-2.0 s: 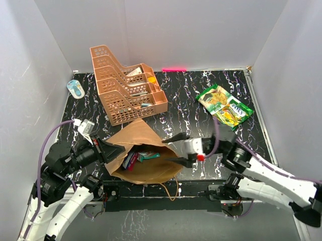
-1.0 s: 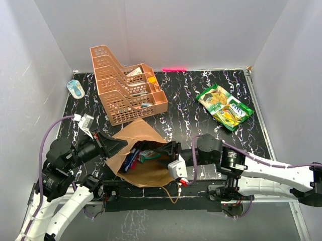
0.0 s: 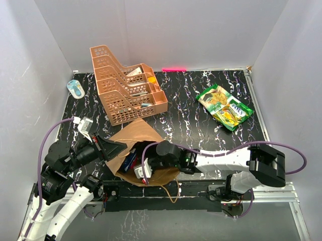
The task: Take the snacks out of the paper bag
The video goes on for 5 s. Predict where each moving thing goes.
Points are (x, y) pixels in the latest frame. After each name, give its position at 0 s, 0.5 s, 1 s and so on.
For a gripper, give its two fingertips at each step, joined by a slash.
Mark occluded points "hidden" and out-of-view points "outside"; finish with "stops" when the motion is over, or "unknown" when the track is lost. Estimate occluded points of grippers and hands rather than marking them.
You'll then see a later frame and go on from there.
blue Burts sea salt crisp packet: (128, 161) hidden hidden hidden (132, 156) (143, 150) (158, 103) (199, 81) (220, 98) (224, 104) (224, 107)
blue Kettle vinegar crisp packet: (127, 160) hidden hidden hidden (125, 157) (123, 155) stops
robot's left gripper: (127, 145)/(127, 145) (127, 145)/(127, 146) (126, 146)/(126, 146) (125, 146)/(125, 146) (119, 145)/(120, 145) (116, 143)/(117, 143) (117, 142)/(117, 142) (117, 142)/(117, 142) (117, 144)/(117, 144) stops
robot's right gripper: (139, 158)/(136, 152) (135, 152)/(133, 146) (130, 151)/(127, 145) (130, 153)/(129, 152) (133, 144)/(133, 143) (146, 147)/(146, 144) (166, 100)/(167, 99) (203, 79)/(205, 79) (224, 93)/(225, 94) (229, 100)/(230, 101) (230, 109)/(230, 110)

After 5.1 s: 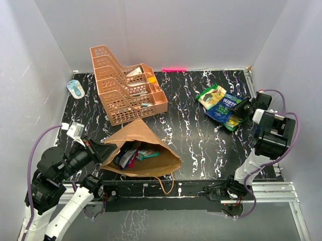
blue Kettle vinegar crisp packet: (123, 153) (123, 153) (124, 154) (124, 154) (123, 153) (125, 154) (128, 158) (127, 160) hidden hidden hidden
robot's left gripper: (116, 145)/(116, 145) (116, 146)/(116, 146) (118, 146)/(118, 146) (117, 145)/(117, 145) (118, 138)/(118, 138) (120, 131)/(121, 132) (124, 137)/(124, 137) (124, 138)/(124, 138) (123, 139)/(123, 139) (123, 139)/(123, 139) (118, 137)/(118, 137)
robot's right gripper: (230, 109)/(231, 110) (232, 108)/(237, 114) (228, 102)/(238, 109) (158, 126)/(163, 118) (144, 161)/(145, 156) (136, 180)/(137, 175) (142, 166)/(143, 157) (135, 161)/(132, 153) (128, 150)/(124, 142) (125, 148)/(124, 145) (131, 146)/(130, 145)

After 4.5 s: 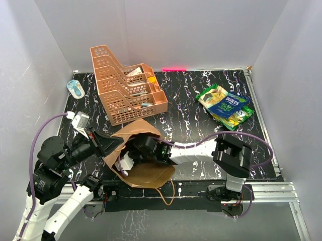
blue Kettle vinegar crisp packet: hidden hidden (135, 148) (147, 130) (161, 153) (173, 90) (198, 60) (221, 78) (229, 87) (227, 97) (227, 101)
robot's left gripper: (123, 139)/(123, 139) (118, 137)/(118, 137) (116, 136)/(117, 136) (117, 137)/(117, 137) (116, 138)/(117, 138) (116, 138)/(117, 138) (116, 138)/(116, 138) (116, 140)/(116, 140) (115, 141)/(115, 141) (128, 141)/(128, 141) (130, 145)/(130, 145)
robot's right gripper: (125, 148)/(124, 146) (131, 146)/(131, 145) (142, 141)/(142, 140) (162, 115)/(163, 114) (161, 147)/(161, 146) (170, 75)/(171, 74) (202, 78)/(203, 78) (224, 81)/(224, 81) (229, 87)/(229, 88) (229, 97)/(229, 98) (231, 102)/(237, 109)

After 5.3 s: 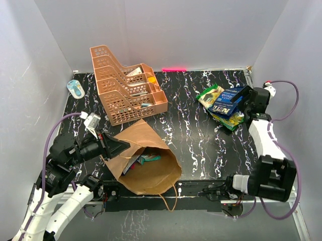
brown paper bag: (143, 159) (141, 158) (138, 155) (136, 152) stops
blue Burts sweet chilli crisp packet: (131, 160) (131, 158) (130, 156) (128, 155) (128, 155) (126, 156) (126, 156) (126, 156) (135, 153) (147, 157) (160, 67)
teal snack packet: (148, 157) (148, 156) hidden hidden (144, 153) hidden hidden hidden hidden (143, 152) (143, 152)
red snack packet: (131, 164) (131, 163) (130, 162) (129, 161) (129, 161) hidden hidden hidden (124, 157) stops
robot's left gripper: (130, 144)/(130, 144) (128, 142)/(128, 142) (121, 134)/(121, 134) (115, 130)/(115, 130) (114, 131)/(114, 131) (113, 131)/(113, 131) (112, 133)/(112, 133) stops
robot's right gripper: (234, 98)/(245, 108) (179, 117)/(189, 114) (149, 155)/(148, 133) (144, 164)/(136, 148) (146, 156)/(140, 147) (145, 150)/(137, 142) (144, 147)/(135, 140) (134, 144)/(133, 143) (132, 140)/(132, 139) (142, 144)/(142, 143) (173, 57)/(174, 56)

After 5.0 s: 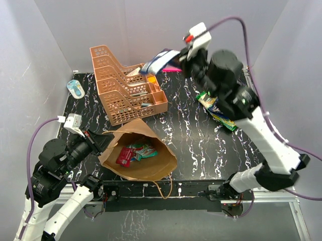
blue Burts sweet chilli crisp packet: (161, 61) (189, 107) (189, 91) (209, 87) (222, 85) (223, 82) (223, 90) (225, 97) stops
robot's left gripper: (113, 134)/(113, 134) (112, 135)/(112, 136) (111, 137)/(111, 137) (108, 136)/(108, 136) (109, 135)/(110, 135) (110, 135)/(110, 135) (110, 135)/(110, 136) (110, 136)/(111, 136) (111, 139)/(112, 139) (123, 142)/(124, 142) (125, 143)/(125, 143)
robot's right gripper: (176, 55)/(177, 54) (185, 106)/(186, 106) (190, 93)/(191, 93) (214, 78)/(214, 78) (222, 81)/(222, 81) (225, 77)/(226, 78) (222, 96)/(222, 96) (225, 101)/(225, 102) (226, 104)/(232, 108) (202, 97)/(211, 100) (159, 143)/(162, 133)

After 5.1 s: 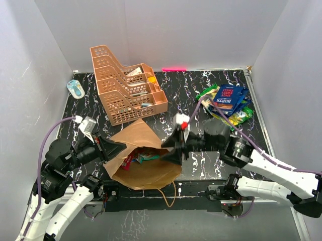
brown paper bag: (142, 157) (141, 157) (139, 161) (140, 157) (142, 151) (143, 148) (142, 145) (139, 143) (138, 141) stops
teal snack packet: (146, 156) (147, 157) (146, 160) (142, 156) (139, 150) (139, 148) hidden (136, 145) (138, 140) (142, 133) (151, 111)
red snack packet: (127, 161) (128, 163) hidden hidden (131, 159) (133, 157) (135, 156) (128, 156) (129, 155) stops
small blue candy packet: (134, 160) hidden hidden hidden (137, 158) (139, 157) hidden (134, 156) (134, 155) (135, 152) (136, 150)
robot's left gripper: (126, 145)/(126, 145) (131, 149)/(131, 149) (133, 148)/(133, 148) (132, 140)/(132, 140) (137, 119)/(137, 119) (133, 120)/(133, 120) (130, 122)/(130, 122) (124, 122)/(124, 122) (122, 120)/(123, 120) (120, 120)/(120, 120) (114, 119)/(114, 119)
robot's right gripper: (159, 157)/(161, 146) (147, 181)/(146, 177) (137, 194)/(136, 190) (142, 159)/(144, 152) (152, 143)/(152, 133) (152, 157)/(147, 144) (147, 147)/(145, 141) (145, 141)/(145, 140) (149, 138)/(149, 137) (149, 133)/(150, 131) (161, 111)/(162, 110)

